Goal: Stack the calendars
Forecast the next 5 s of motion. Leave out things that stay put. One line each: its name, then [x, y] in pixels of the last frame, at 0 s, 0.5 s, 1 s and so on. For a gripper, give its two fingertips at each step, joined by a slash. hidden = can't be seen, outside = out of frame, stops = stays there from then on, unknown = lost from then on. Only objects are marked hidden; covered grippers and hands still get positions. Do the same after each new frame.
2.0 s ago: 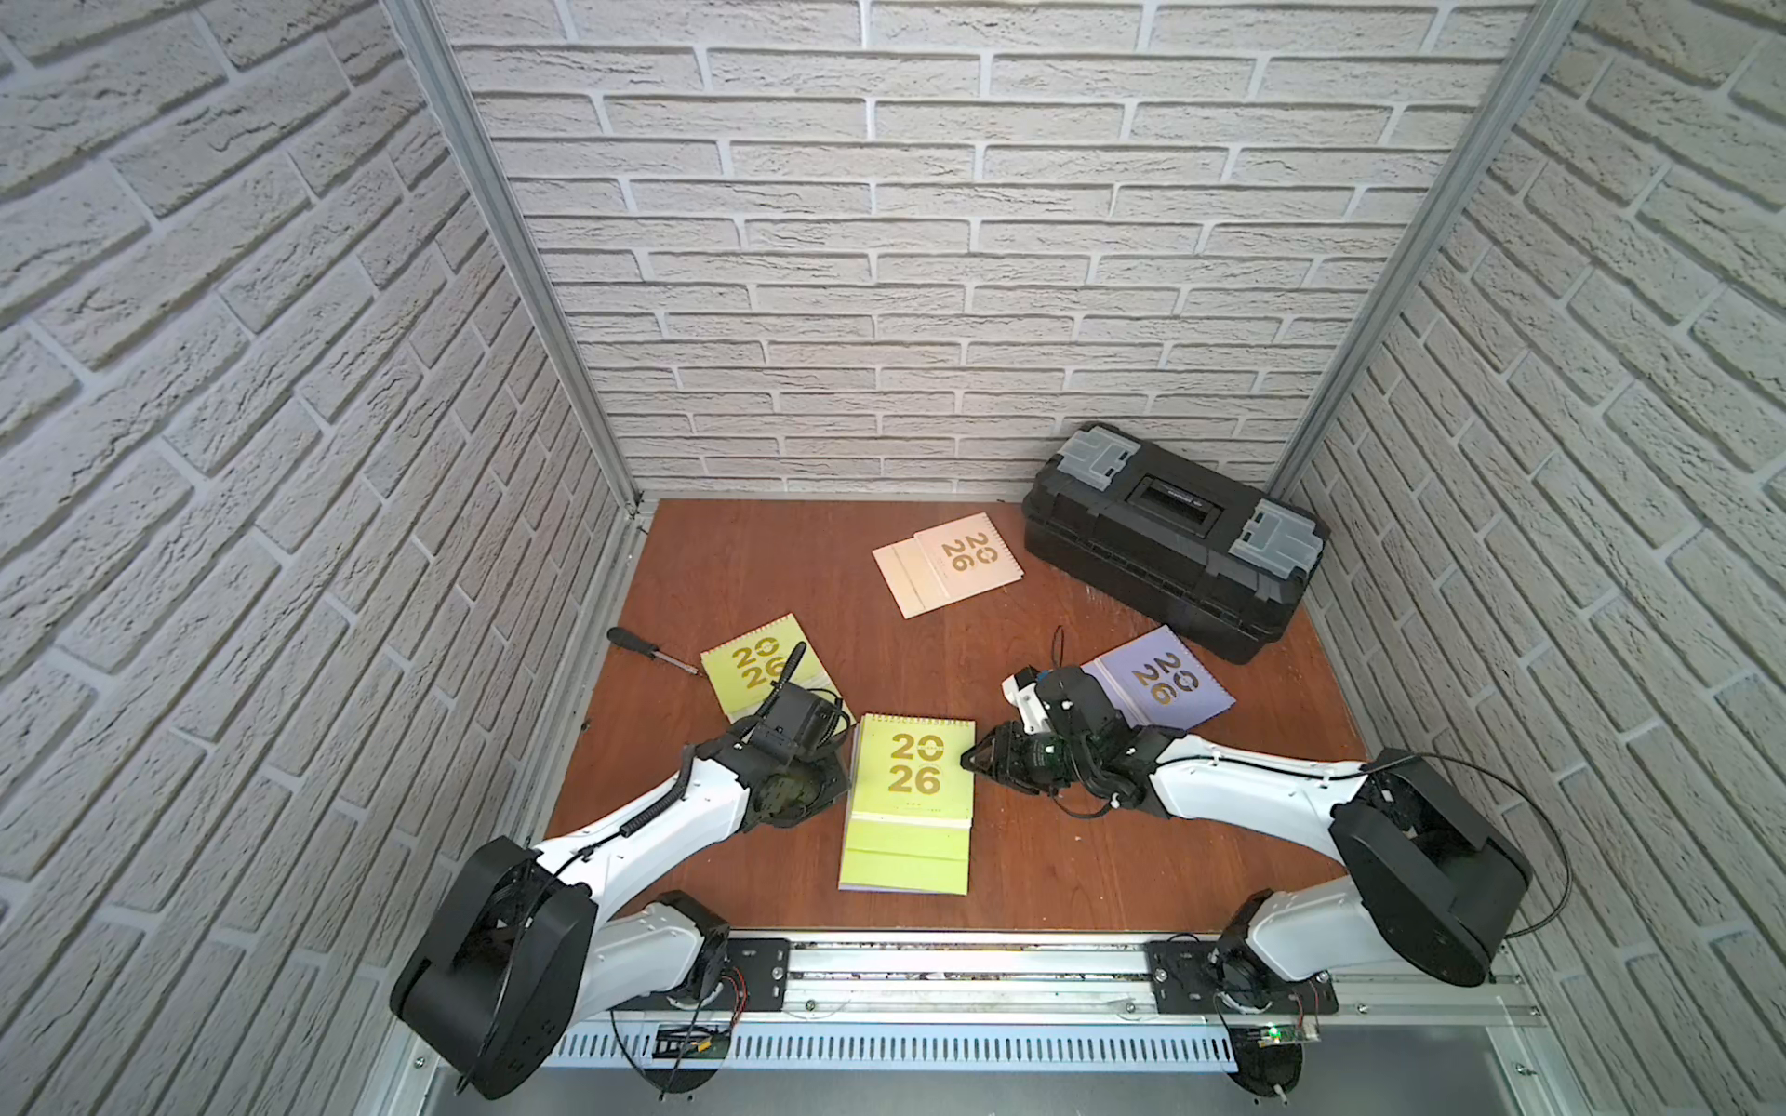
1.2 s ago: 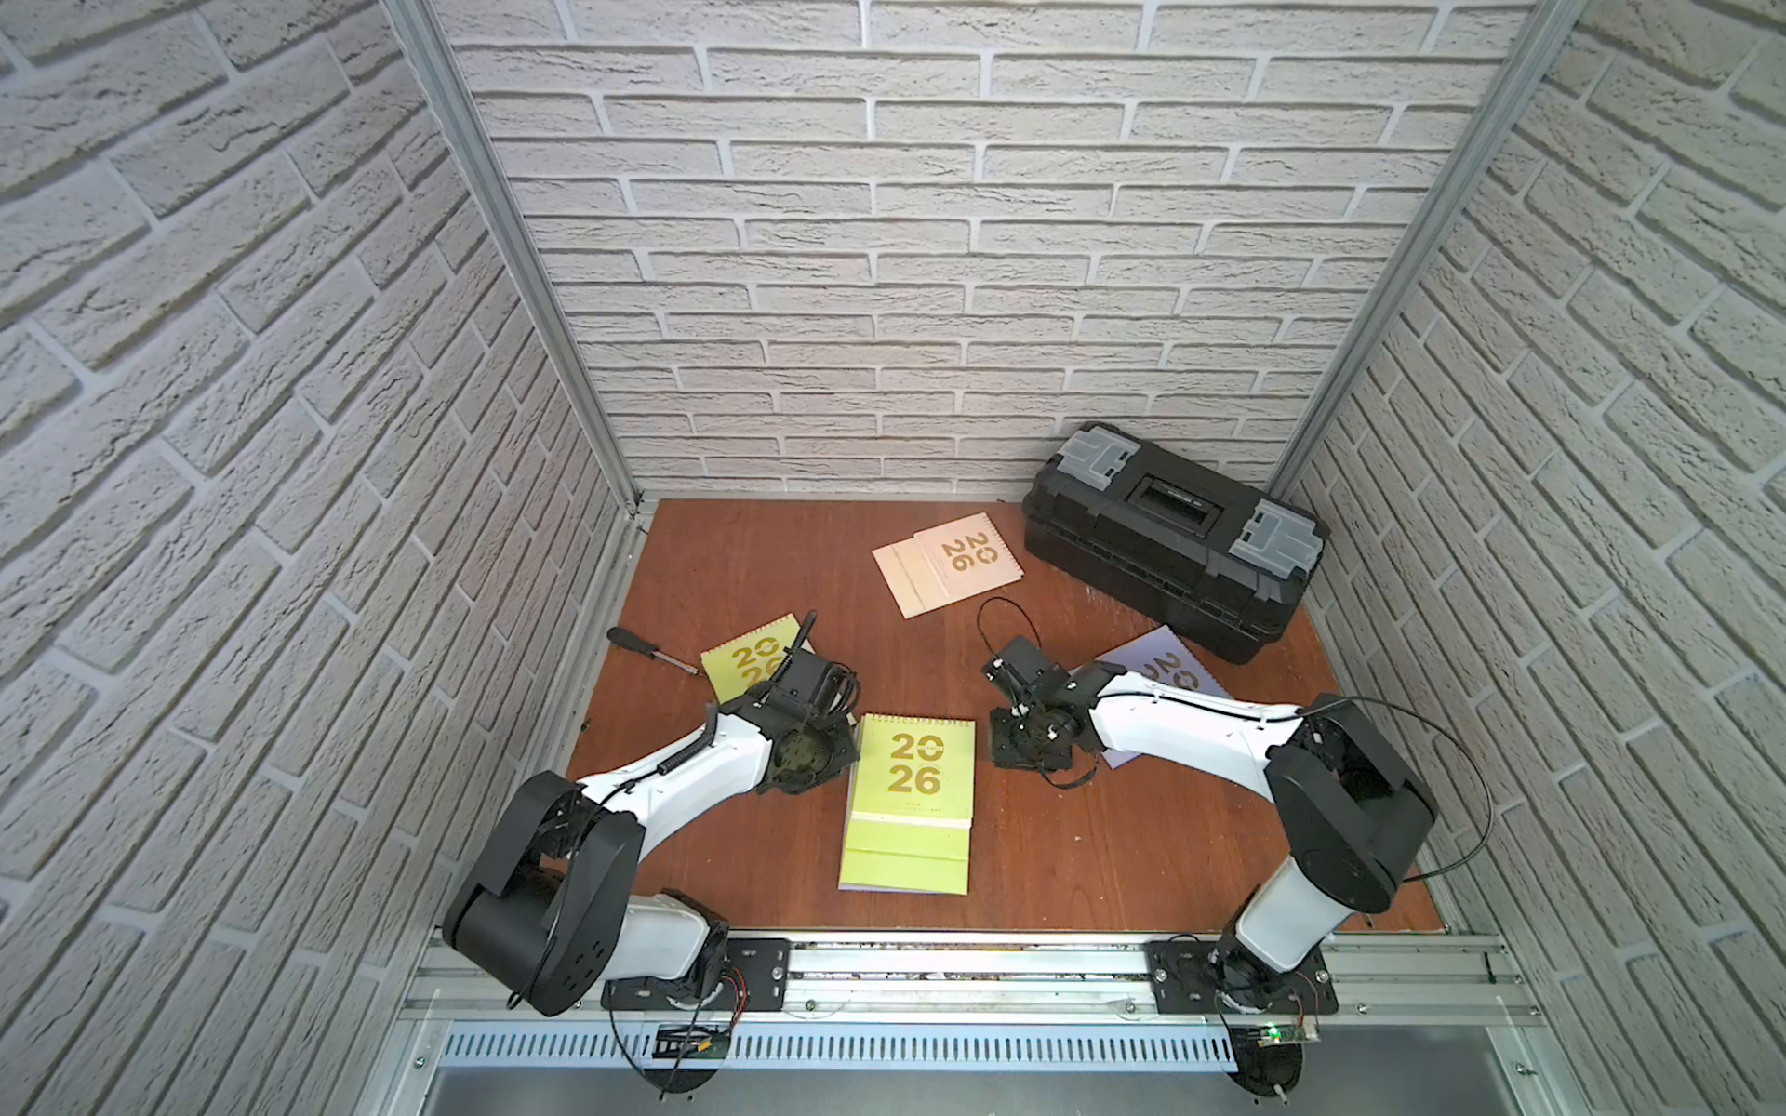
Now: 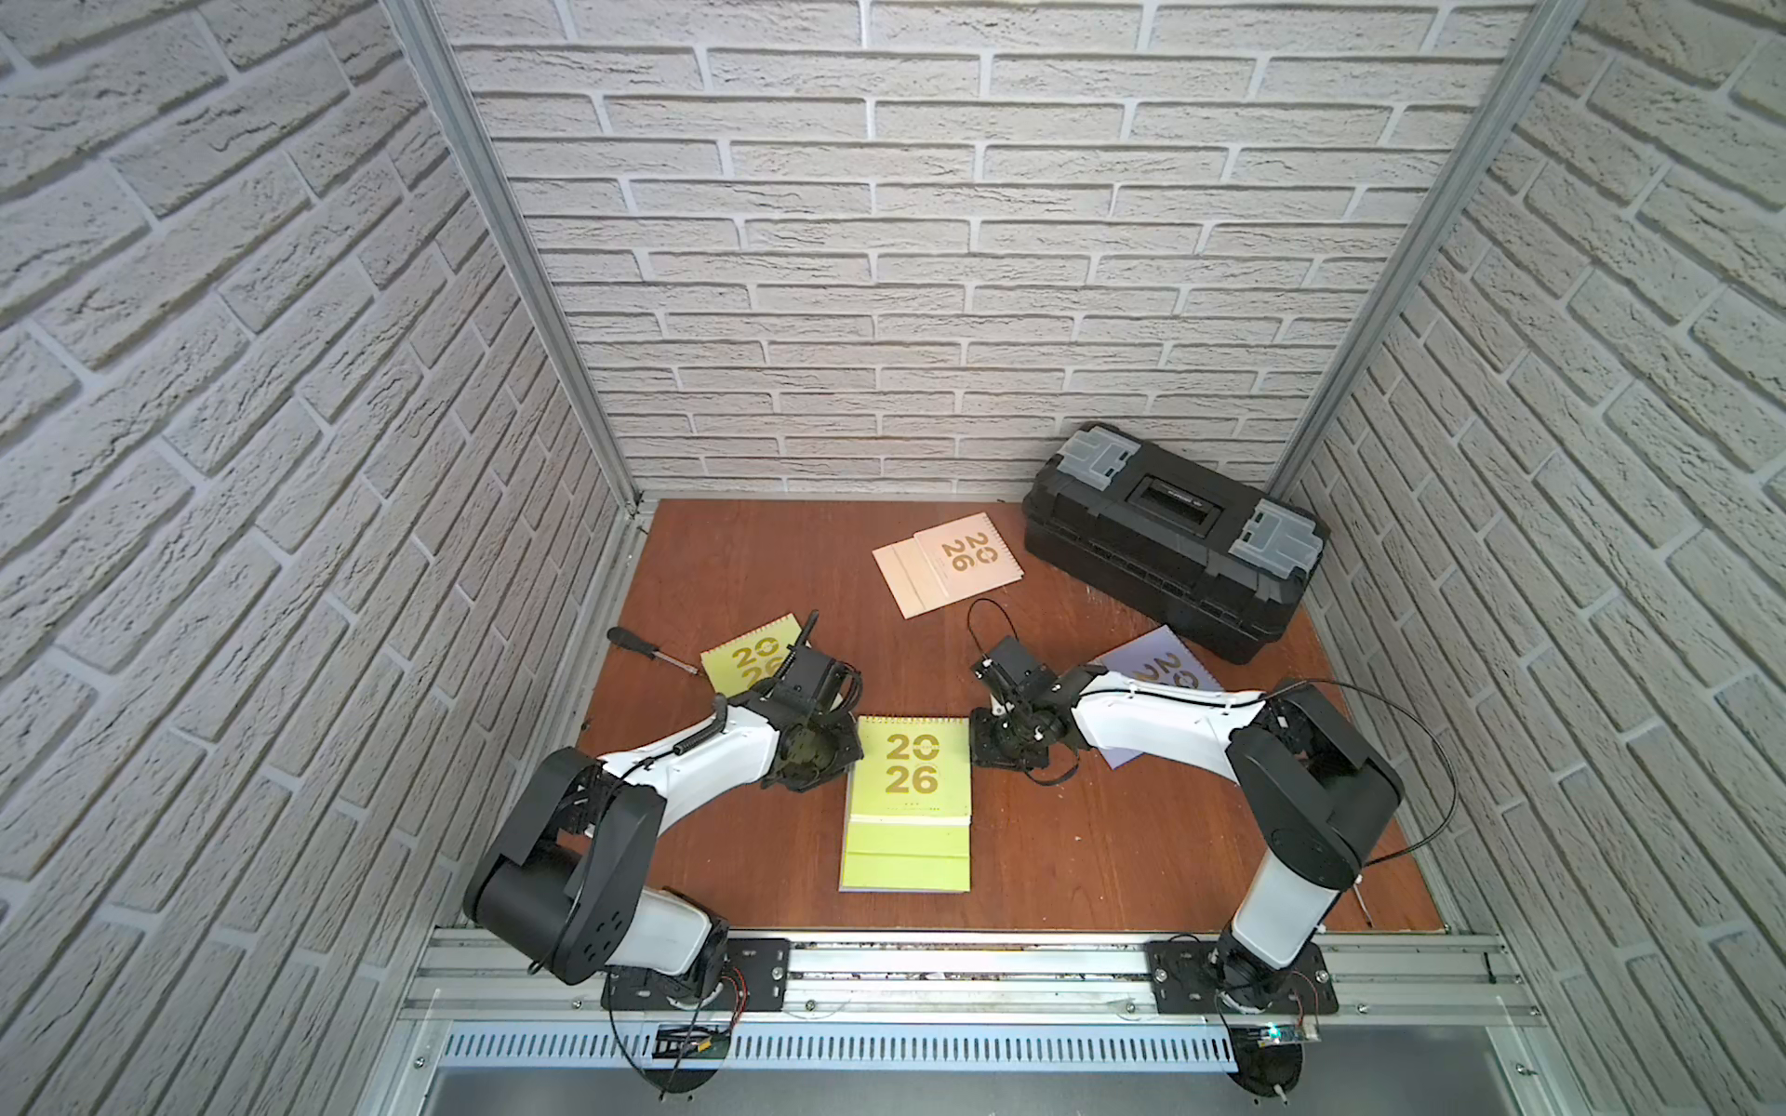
robot's left gripper: [845, 763]/[847, 763] [856, 703]/[857, 703] [945, 649]/[947, 648] [1020, 639]/[1022, 639] [1059, 640]/[1060, 639] [1099, 644]/[1100, 644] [1116, 648]/[1118, 647] stops
robot's right gripper: [968, 755]/[989, 758] [1036, 726]/[1062, 733] [1146, 714]/[1180, 743] [1180, 724]/[1210, 770] [1187, 723]/[1212, 773] [1188, 719]/[1208, 770] [1186, 708]/[1201, 758] [1183, 692]/[1194, 739] stops

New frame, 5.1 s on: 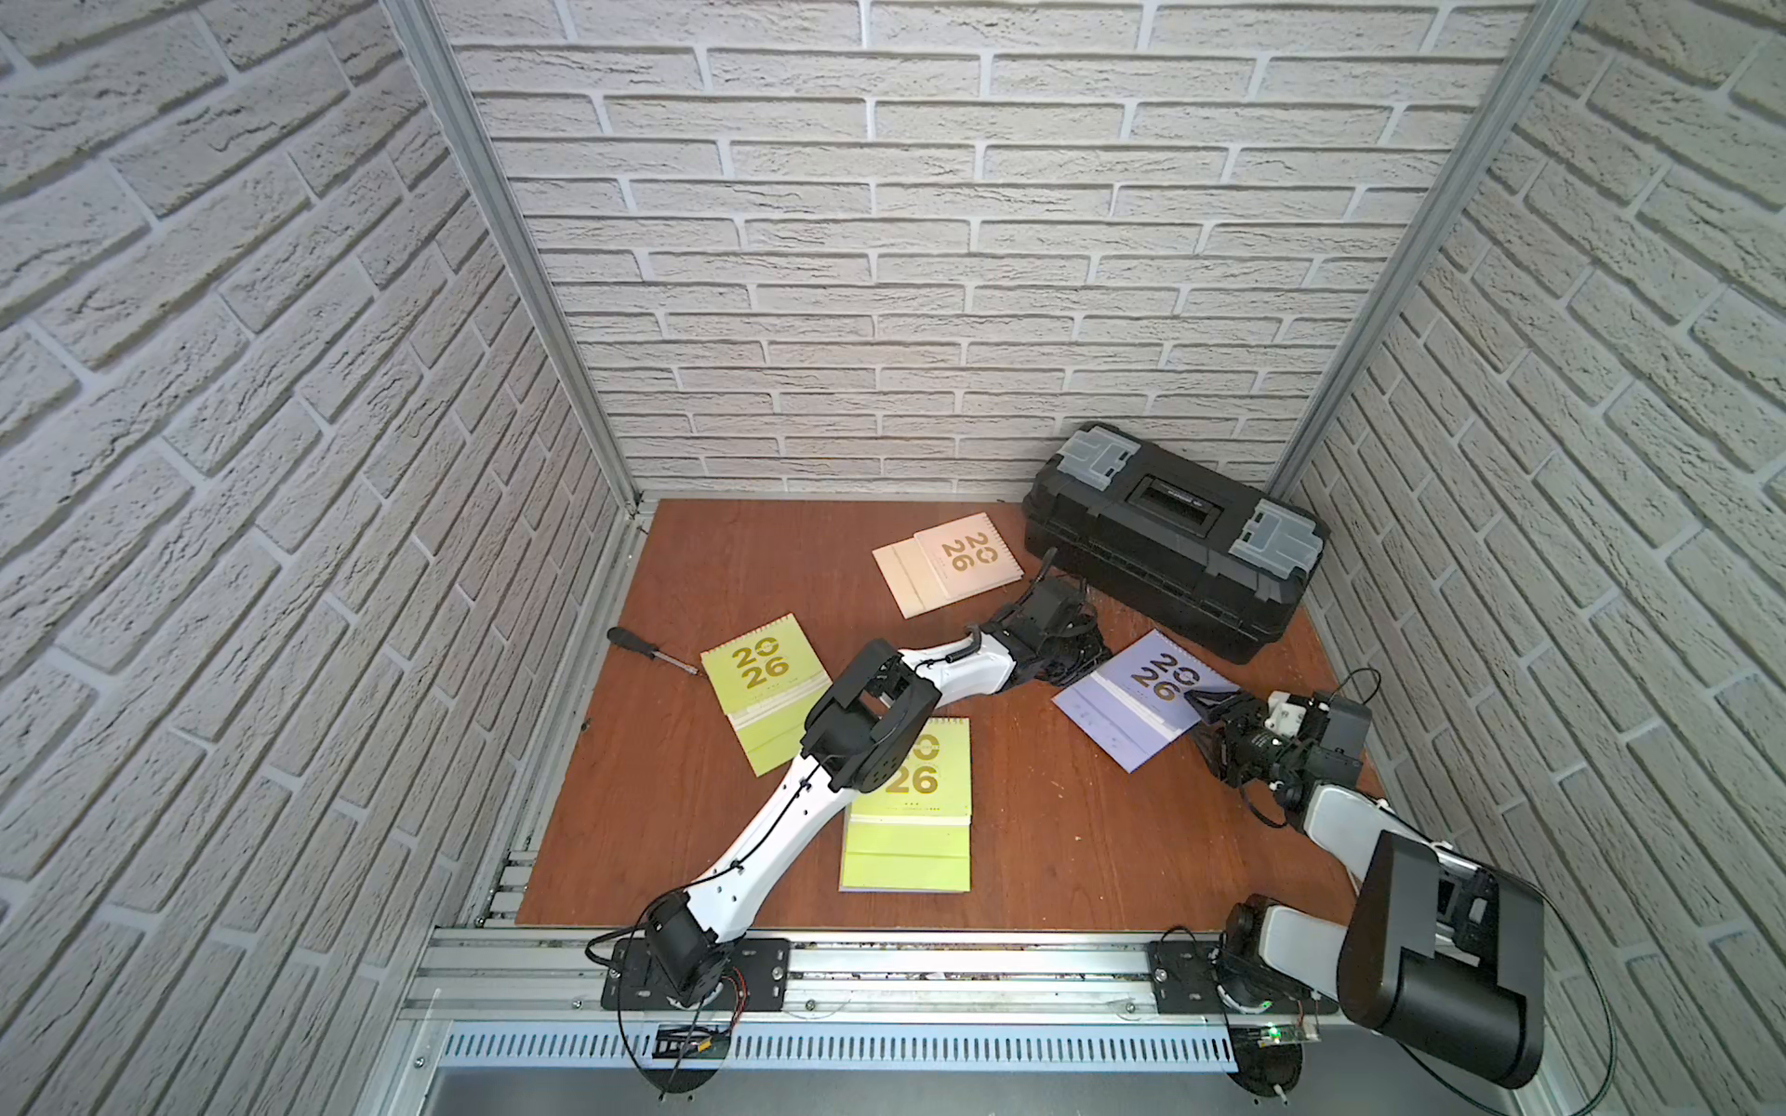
robot's left gripper: [1116, 660]/[1117, 659] [1114, 660]/[1114, 659] [1113, 660]/[1114, 659] [1114, 663]/[1114, 662] [1114, 663]/[1114, 662] [1113, 663]/[1114, 662] [1109, 659]/[1110, 658] [1108, 663]/[1109, 662] [1107, 665]/[1109, 664] [1089, 675]/[1090, 675] [1064, 671]/[1065, 670]
robot's right gripper: [1186, 693]/[1188, 726] [1185, 708]/[1186, 723] [1186, 716]/[1188, 723] [1179, 736]/[1187, 756] [1191, 717]/[1206, 745] [1176, 710]/[1191, 739] [1167, 704]/[1175, 734] [1176, 688]/[1179, 703] [1177, 697]/[1178, 704] stops

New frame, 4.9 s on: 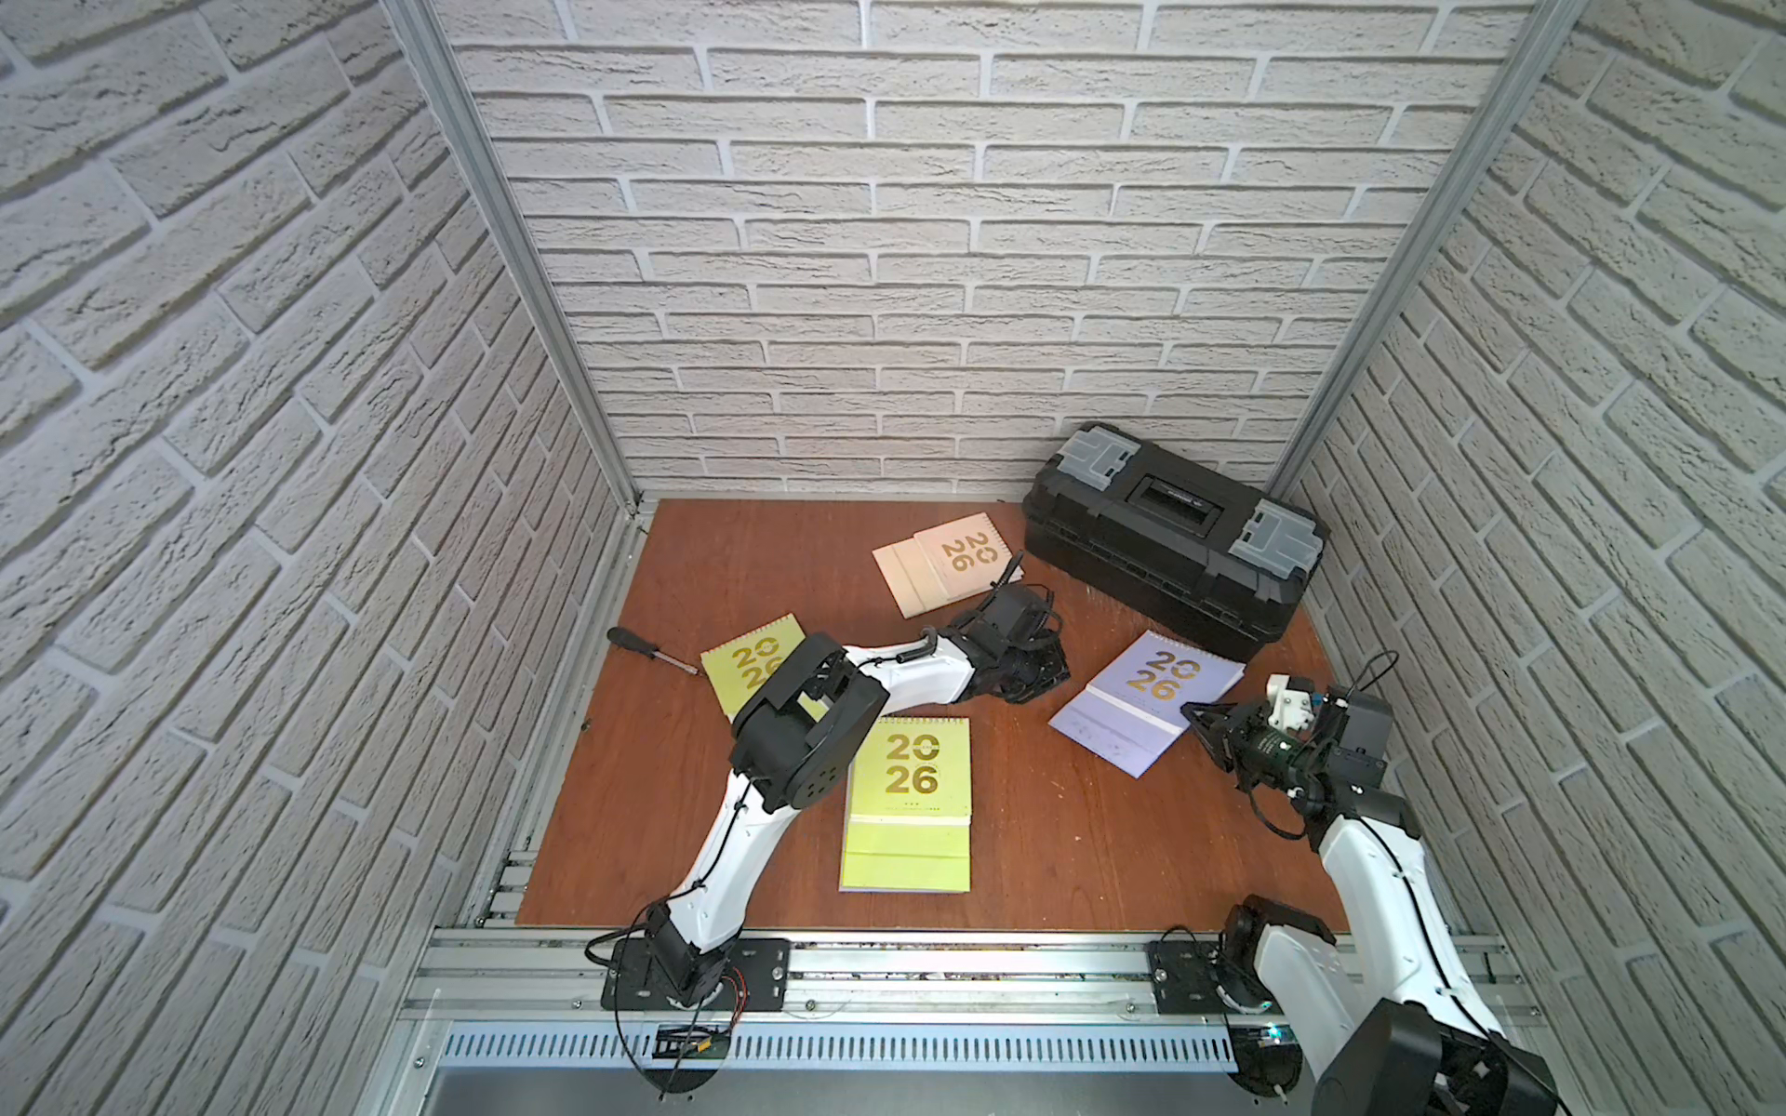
lavender calendar: [1147, 703] [1098, 707] [1034, 725] [957, 756] [937, 770] [918, 784] [910, 790] stops
robot's left gripper: [1069, 674]/[1070, 674] [1026, 650]/[1027, 650] [955, 665]/[956, 664] [862, 709]/[864, 708] [837, 762]/[839, 761] [836, 775]/[837, 774] [840, 779]/[841, 778] [847, 780]/[849, 779] [847, 780]/[849, 779] [847, 780]/[849, 779] [832, 778]/[834, 778]
robot's right gripper: [1183, 707]/[1185, 714] [1143, 708]/[1145, 714] [1076, 715]/[1079, 720] [1003, 743]/[1006, 746] [968, 771]/[971, 774] [954, 777]/[957, 780] [950, 777]/[953, 780] [951, 777]/[955, 780] [952, 776]/[963, 781] [958, 778]/[972, 784] [965, 765]/[982, 770]

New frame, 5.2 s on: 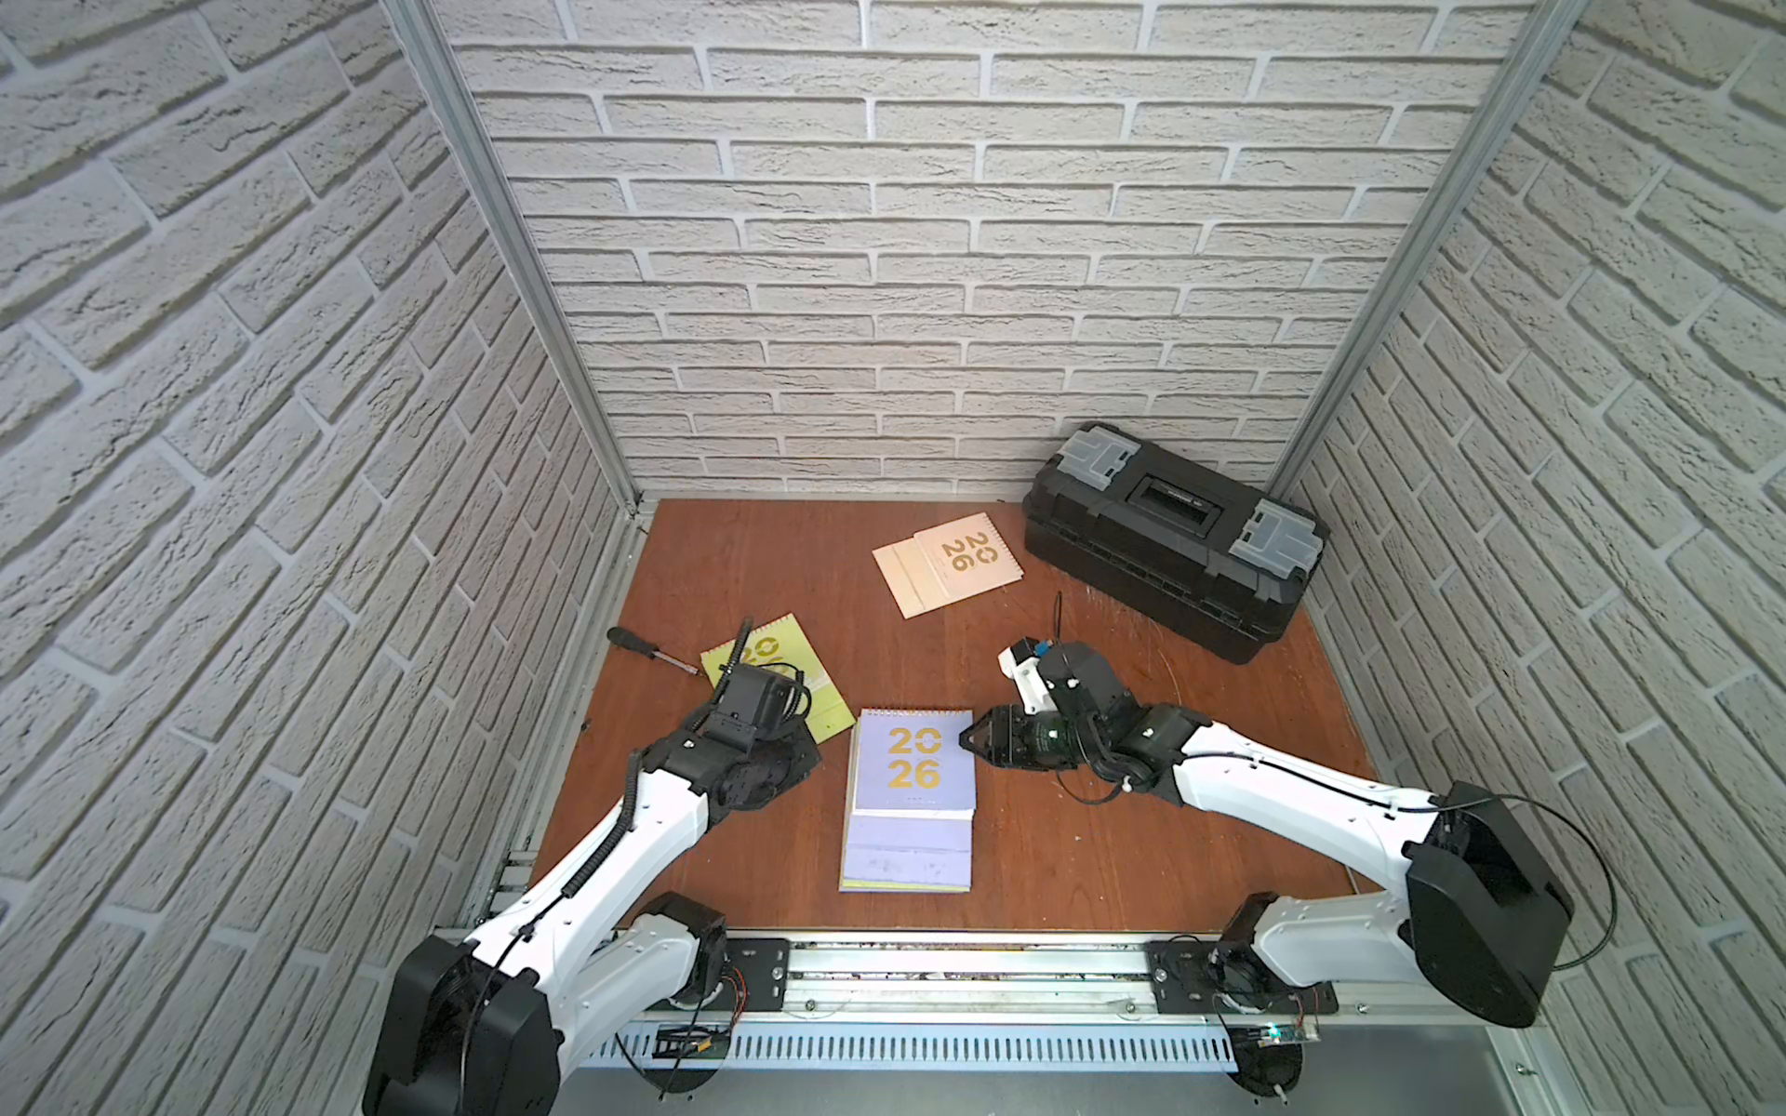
yellow-green calendar: [776, 695] [776, 695] [776, 695] [776, 695] [785, 689] [801, 678] [800, 671] [798, 669] [798, 666] [800, 663] [821, 661]
robot's left gripper: [804, 759]/[806, 758] [717, 740]/[719, 738] [697, 734]/[698, 732] [709, 724]/[710, 722] [727, 696]/[728, 695] [745, 678]/[746, 677] [746, 668]/[747, 667] [745, 668]/[746, 667] [743, 673]/[744, 672] [739, 676]/[740, 675] [738, 660]/[739, 659]
robot's right gripper: [962, 739]/[985, 742] [902, 673]/[938, 677] [850, 656]/[901, 667] [829, 652]/[882, 665] [816, 655]/[867, 670] [806, 651]/[854, 671] [810, 639]/[839, 665] [820, 650]/[834, 663] [825, 653]/[831, 658] [828, 651]/[832, 655] [838, 639]/[842, 644]

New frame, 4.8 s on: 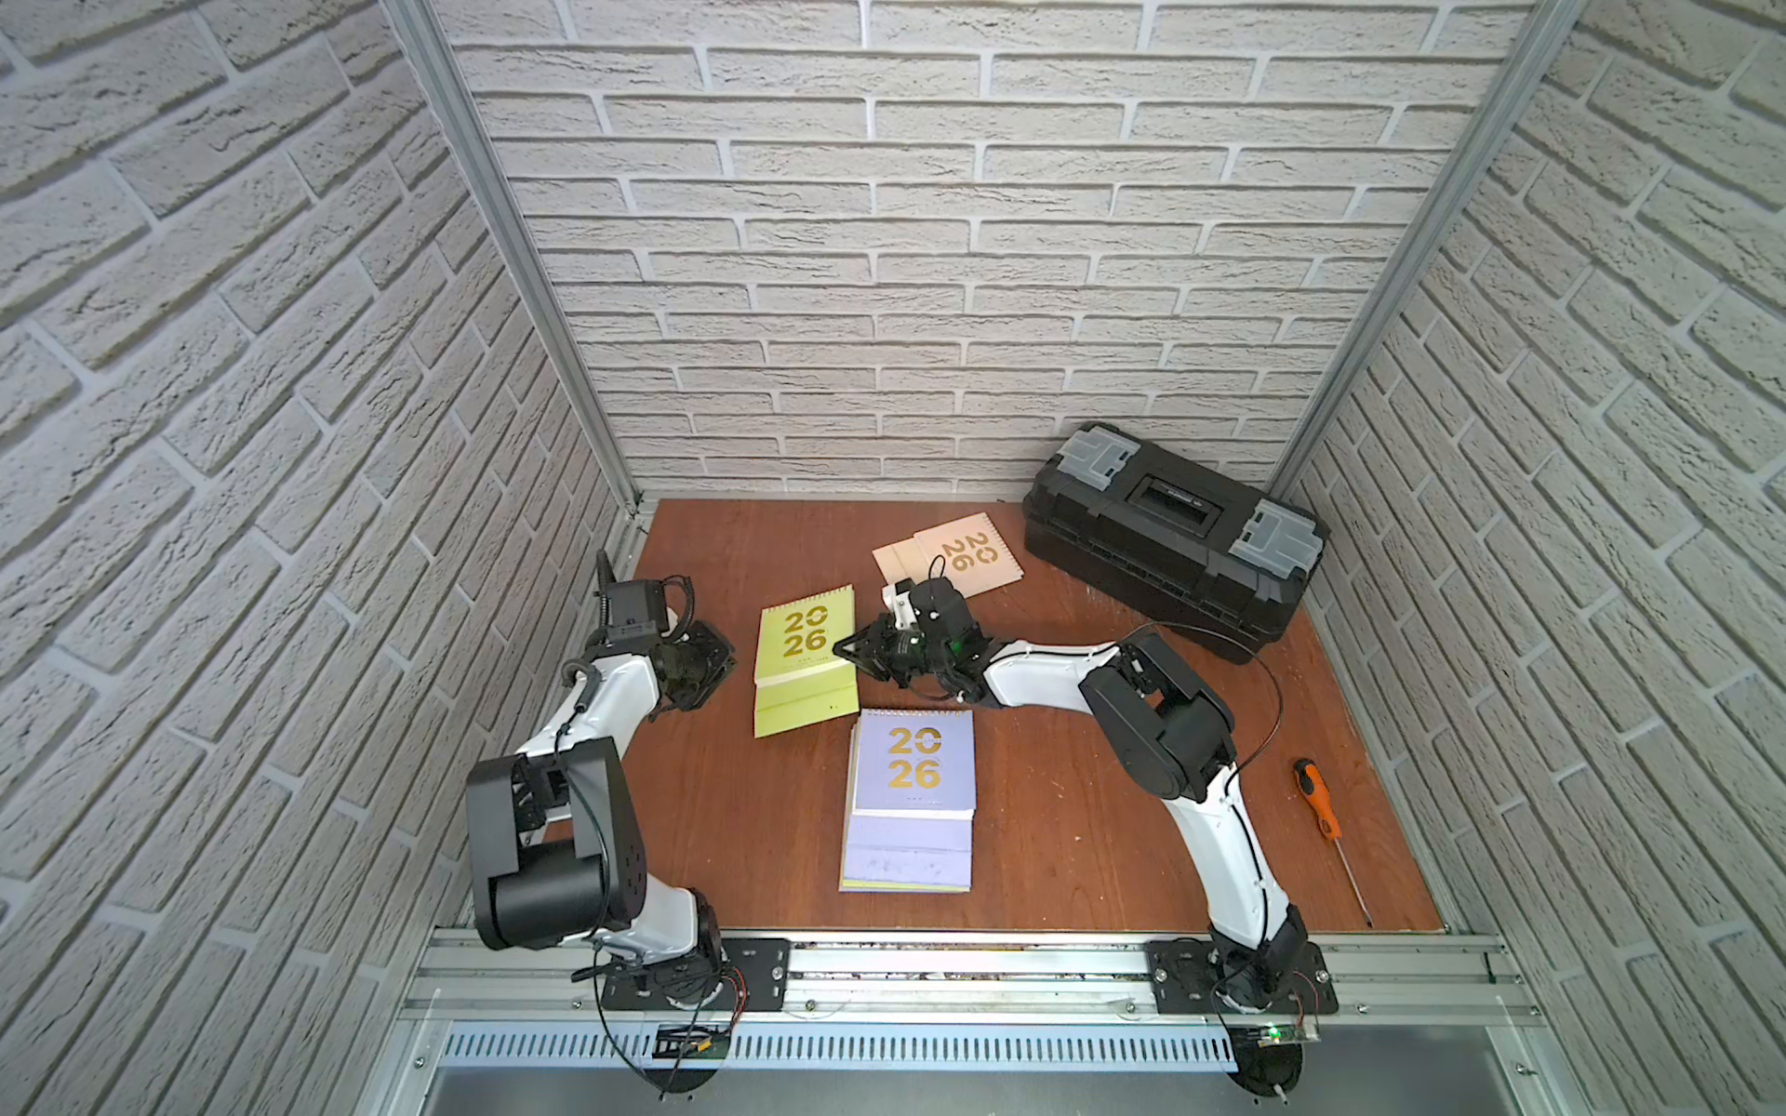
yellow-green calendar: [807, 661] [837, 661] [868, 661] [918, 695] [943, 759] [932, 765] [921, 772] [910, 778] stops
robot's left gripper: [734, 663]/[735, 662] [758, 672]/[759, 671] [778, 672]/[780, 671] [812, 704]/[813, 703] [834, 714]/[835, 713] [831, 745]/[832, 744] [838, 752]/[839, 751] stops
robot's right gripper: [834, 646]/[838, 651] [854, 634]/[857, 639] [901, 651]/[905, 655] [954, 689]/[957, 693] [976, 753]/[980, 756] [958, 762]/[961, 765] [945, 770]/[949, 773] [943, 774]/[947, 777] [943, 773]/[950, 778] [948, 778]/[961, 786] [958, 779]/[976, 788]

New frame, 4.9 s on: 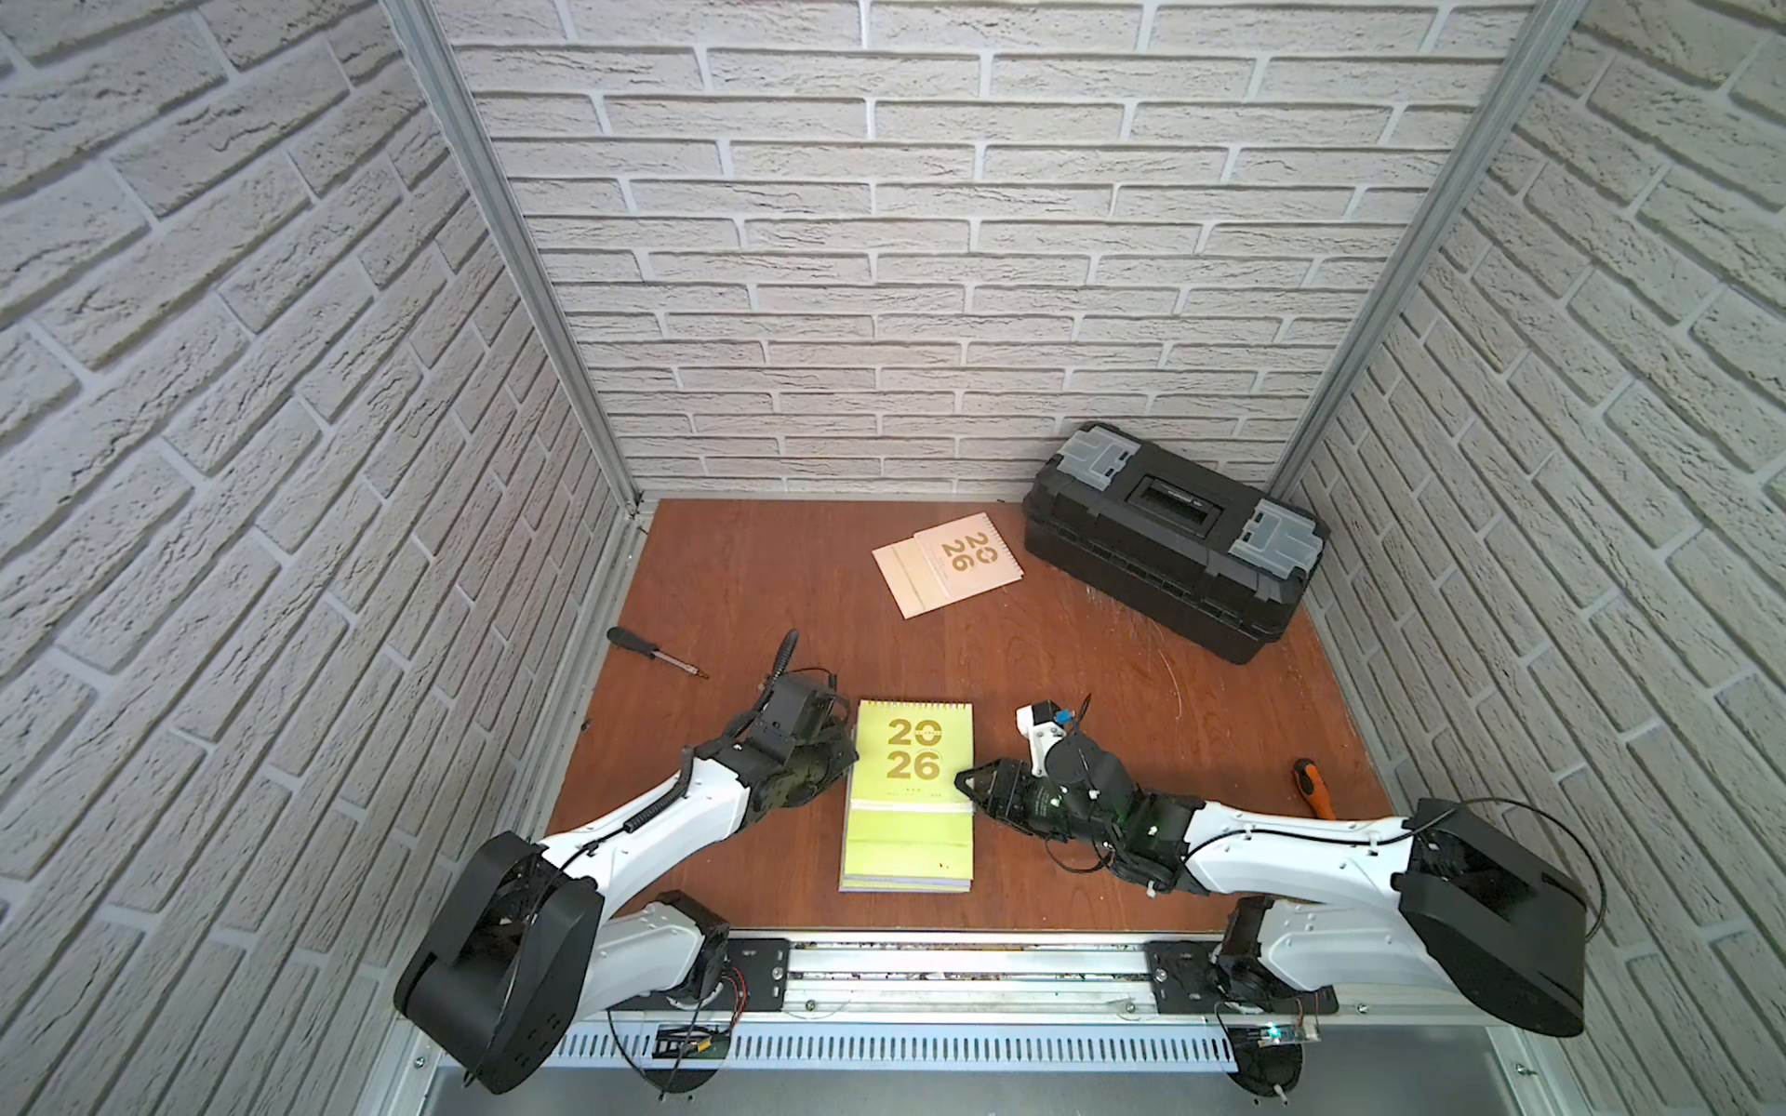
robot's left gripper: [846, 756]/[847, 755] [836, 761]/[837, 760] [830, 764]/[831, 763] [834, 763]/[835, 762] [834, 756]/[835, 754] [810, 687]/[811, 685] [830, 608]/[830, 607] [851, 543]/[852, 542] [876, 521]/[877, 520] [911, 521]/[912, 520] [938, 543]/[938, 542]
robot's right gripper: [956, 781]/[973, 791] [975, 736]/[1005, 743] [996, 748]/[1029, 750] [971, 742]/[1001, 744] [971, 742]/[1000, 744] [1005, 713]/[1045, 724] [1022, 687]/[1066, 712] [1010, 650]/[1047, 684] [1017, 640]/[1052, 676] [1032, 640]/[1066, 677] [1031, 641]/[1060, 682]

